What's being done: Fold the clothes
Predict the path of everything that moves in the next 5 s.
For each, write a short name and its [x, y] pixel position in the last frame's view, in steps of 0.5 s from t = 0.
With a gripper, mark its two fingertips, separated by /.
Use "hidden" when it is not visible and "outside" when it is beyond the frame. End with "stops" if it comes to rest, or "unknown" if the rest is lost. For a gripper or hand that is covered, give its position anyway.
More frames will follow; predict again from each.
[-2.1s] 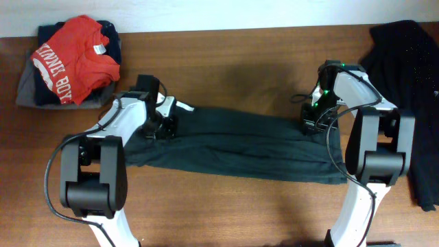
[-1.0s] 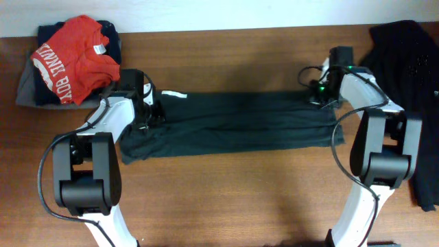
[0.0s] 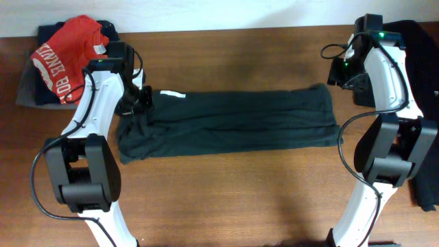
dark green Nike shirt: [229, 122] [229, 122] [229, 122] [229, 122] [229, 122] [229, 122] [229, 122] [229, 122] [230, 122] [248, 120] [260, 120]
robot's left gripper: [144, 113]/[146, 113] [142, 136]/[143, 136] [126, 133]/[135, 133] [114, 122]/[146, 118] [114, 121]/[146, 116] [114, 121]/[146, 116] [114, 121]/[146, 116] [115, 120]/[147, 116] [115, 121]/[147, 117] [129, 120]/[159, 116] [143, 115]/[170, 113]
robot's right gripper: [330, 83]/[345, 87] [330, 83]/[345, 87] [325, 82]/[350, 88] [333, 85]/[362, 93] [326, 105]/[350, 111] [323, 107]/[344, 114] [316, 109]/[335, 117] [313, 112]/[322, 119] [308, 117]/[308, 118] [339, 117]/[340, 117] [354, 112]/[354, 112]

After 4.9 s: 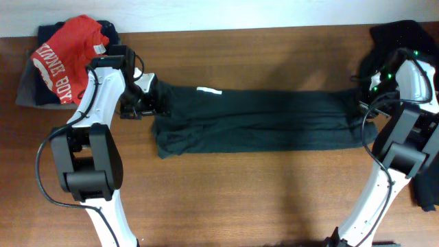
dark green Nike shirt: [263, 120] [249, 120] [242, 120] stops
robot's right gripper: [355, 116]/[356, 116] [326, 108]/[326, 108] [311, 112]/[311, 112] [299, 113]/[304, 113] [298, 109]/[311, 111] [302, 101]/[309, 102] [299, 103]/[301, 103] [271, 112]/[271, 112] [321, 86]/[321, 86] [296, 119]/[296, 119] [278, 121]/[278, 121]

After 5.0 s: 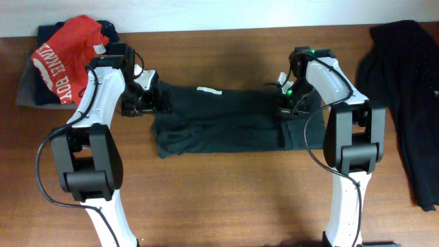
dark green Nike shirt: [240, 120] [240, 120] [240, 120] [240, 120] [245, 119] [265, 116] [261, 116] [254, 116] [249, 116] stops
robot's right gripper: [278, 121]/[278, 121] [331, 93]/[351, 99] [316, 109]/[335, 116] [308, 112]/[319, 117] [309, 121]/[309, 121] [341, 107]/[341, 108] [315, 104]/[316, 104] [299, 107]/[300, 107] [286, 108]/[289, 108] [270, 109]/[282, 108] [265, 85]/[281, 85]

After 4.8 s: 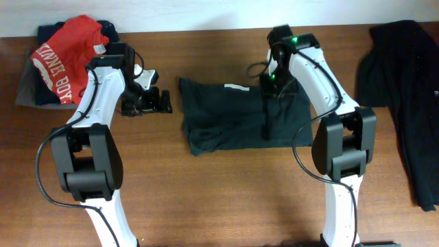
robot's left gripper: [143, 113]/[171, 111] [143, 114]/[171, 111] [143, 114]/[171, 111] [143, 114]/[171, 111] [143, 114]/[171, 111] [143, 114]/[171, 111] [143, 114]/[171, 111] [143, 114]/[171, 111] [154, 108]/[179, 104] [167, 117]/[189, 109] [196, 119]/[218, 112]
robot's right gripper: [263, 99]/[275, 99] [291, 87]/[291, 87] [281, 89]/[281, 89] [280, 85]/[280, 85] [286, 103]/[288, 104] [279, 134]/[280, 134] [273, 114]/[275, 115] [270, 119]/[270, 119] [284, 76]/[313, 82] [303, 75]/[332, 83] [303, 75]/[333, 83]

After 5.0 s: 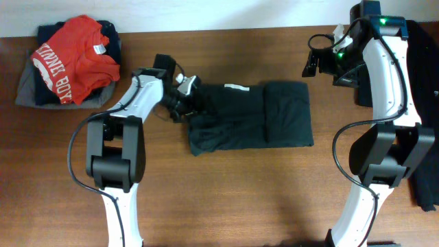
dark green Nike shirt: [248, 116] [250, 117] [215, 118] [187, 115] [202, 117] [212, 119] [215, 119] stops
robot's left gripper: [196, 119]/[218, 112] [205, 117]/[206, 117] [167, 118]/[168, 118] [144, 99]/[144, 99] [182, 99]/[183, 99] [216, 104]/[217, 105] [226, 104]/[229, 105] [222, 101]/[235, 106] [204, 88]/[226, 94] [210, 83]/[232, 86] [230, 85]/[237, 85]
robot's right gripper: [303, 75]/[333, 83] [304, 75]/[333, 83] [305, 76]/[334, 84] [305, 77]/[335, 85] [301, 85]/[330, 93] [299, 93]/[327, 101] stops

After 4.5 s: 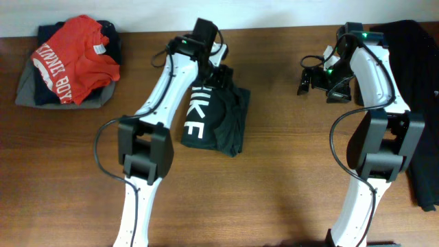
robot's left gripper: [210, 83]/[232, 86] [230, 85]/[237, 85] [244, 88]/[257, 89] [192, 99]/[215, 102] [198, 118]/[221, 122] [209, 127]/[231, 131] [232, 131]/[233, 131] [246, 140]/[246, 140] [236, 126]/[261, 141] [170, 92]/[201, 96] [180, 107]/[208, 109]
robot's right gripper: [299, 93]/[327, 101] [299, 93]/[327, 101] [299, 92]/[327, 100] [299, 91]/[326, 99] [299, 91]/[326, 99] [299, 91]/[326, 99] [299, 91]/[326, 99] [299, 91]/[326, 99] [295, 89]/[322, 98] [284, 89]/[284, 89] [242, 108]/[242, 108]

